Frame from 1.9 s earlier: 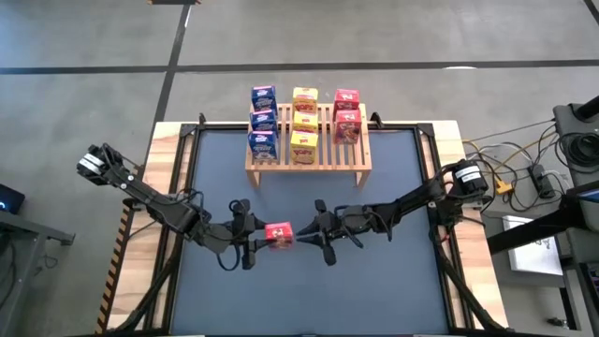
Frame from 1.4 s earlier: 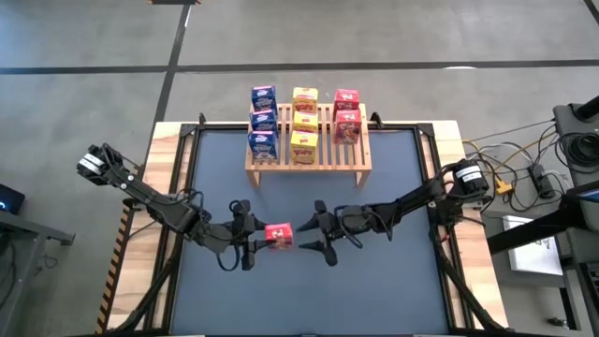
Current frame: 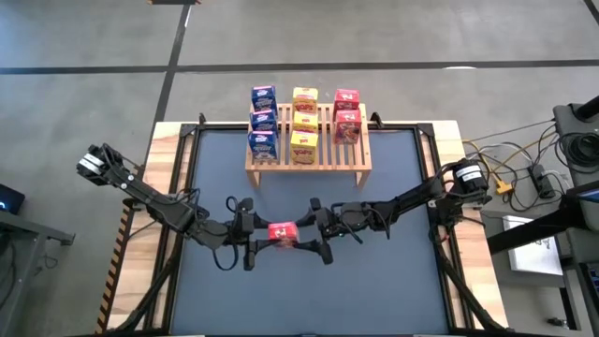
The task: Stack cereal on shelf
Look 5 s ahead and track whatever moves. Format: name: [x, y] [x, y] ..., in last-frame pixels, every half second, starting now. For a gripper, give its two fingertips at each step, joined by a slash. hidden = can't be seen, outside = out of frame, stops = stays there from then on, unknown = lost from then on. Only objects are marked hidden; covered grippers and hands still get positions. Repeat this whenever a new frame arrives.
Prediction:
red cereal box: [284, 235] [292, 224] [300, 213] [329, 184] [357, 158] [352, 153] [350, 151] stops
robot's left gripper: [279, 228]/[280, 239] [279, 224]/[281, 239] [270, 218]/[272, 237] [266, 215]/[267, 235] [258, 211]/[256, 230] [252, 209]/[250, 226] [254, 210]/[252, 228] [254, 210]/[252, 228] [254, 210]/[252, 228] [254, 209]/[252, 227] [240, 195]/[238, 214]
robot's right gripper: [293, 244]/[291, 227] [293, 242]/[291, 230] [296, 234]/[294, 222] [329, 197]/[328, 185] [357, 168]/[358, 156] [356, 161]/[356, 150] [349, 159]/[348, 149] [349, 160]/[348, 148] [351, 163]/[351, 148] [361, 164]/[363, 148] [376, 158]/[379, 145]

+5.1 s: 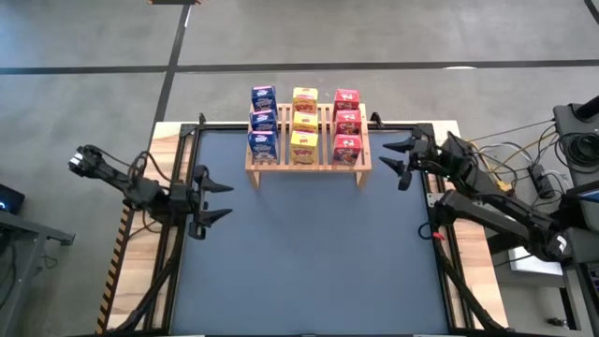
robot's left gripper: [235, 191]/[233, 210] [228, 182]/[229, 192] [232, 188]/[232, 188] [235, 192]/[235, 192] stops
robot's right gripper: [379, 156]/[382, 145] [390, 156]/[390, 154] [388, 164]/[388, 164] [383, 169]/[383, 169] stops

